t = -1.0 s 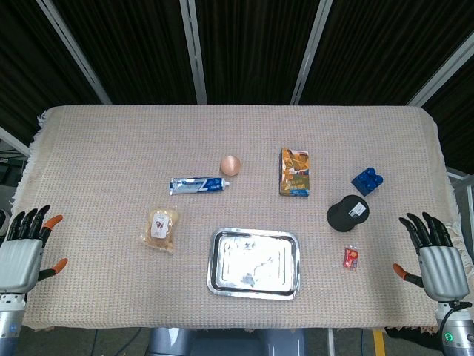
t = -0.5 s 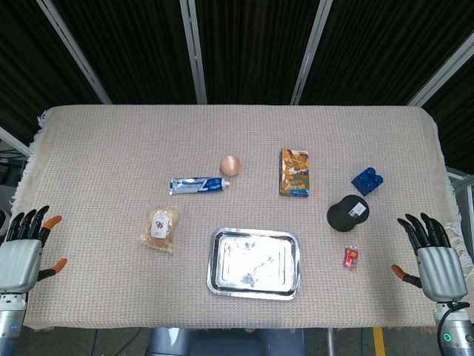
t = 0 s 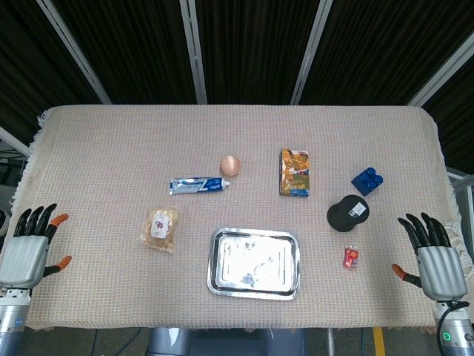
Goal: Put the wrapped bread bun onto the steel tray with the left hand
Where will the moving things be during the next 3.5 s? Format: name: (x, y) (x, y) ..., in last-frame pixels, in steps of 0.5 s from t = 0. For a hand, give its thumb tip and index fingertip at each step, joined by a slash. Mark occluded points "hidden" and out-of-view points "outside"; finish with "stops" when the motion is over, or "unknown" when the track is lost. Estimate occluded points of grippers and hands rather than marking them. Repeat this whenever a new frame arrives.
wrapped bread bun: (161, 228) (161, 228) (164, 229) (167, 229) (190, 234) (229, 245) (254, 254) (254, 254)
left robot hand: (70, 257)/(67, 216) (108, 252)/(118, 202) (149, 251)/(165, 213) (172, 243)/(181, 222) (197, 245)/(200, 233) (230, 258)/(244, 235) (228, 264)/(251, 218) (174, 240)/(187, 192)

